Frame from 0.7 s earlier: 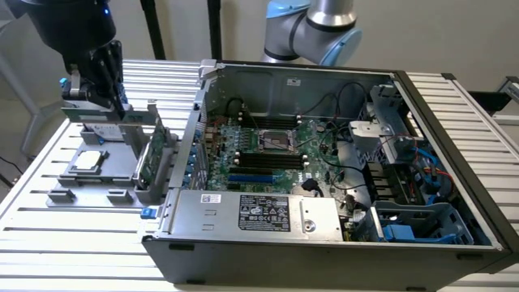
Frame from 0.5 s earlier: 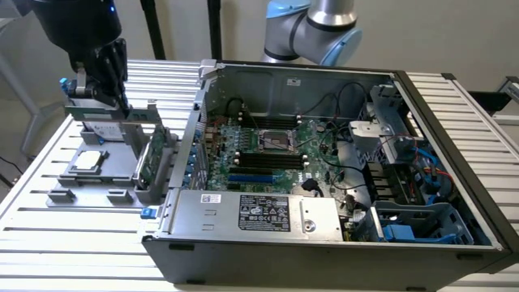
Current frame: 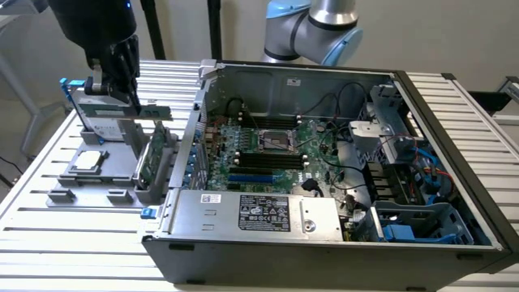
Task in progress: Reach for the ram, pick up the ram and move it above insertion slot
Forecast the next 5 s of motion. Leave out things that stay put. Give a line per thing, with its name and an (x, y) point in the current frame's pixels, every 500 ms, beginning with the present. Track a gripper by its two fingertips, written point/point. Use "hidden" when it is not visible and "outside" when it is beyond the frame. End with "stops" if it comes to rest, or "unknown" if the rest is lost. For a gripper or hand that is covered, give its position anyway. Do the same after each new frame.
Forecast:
green RAM stick: (125, 112) (139, 109) (154, 107) (170, 105) (185, 105) (200, 104) (215, 103) (227, 101) (239, 99) (251, 97) (261, 95)
gripper: (137, 113)/(137, 115) (151, 110)/(150, 112) (166, 108)/(166, 110) (182, 107)/(182, 108) (197, 106)/(197, 108) (212, 106)/(212, 108) (227, 105)/(227, 107) (241, 105)/(241, 107) (256, 105)/(256, 107) (267, 102)/(268, 104) (273, 97)/(273, 98)

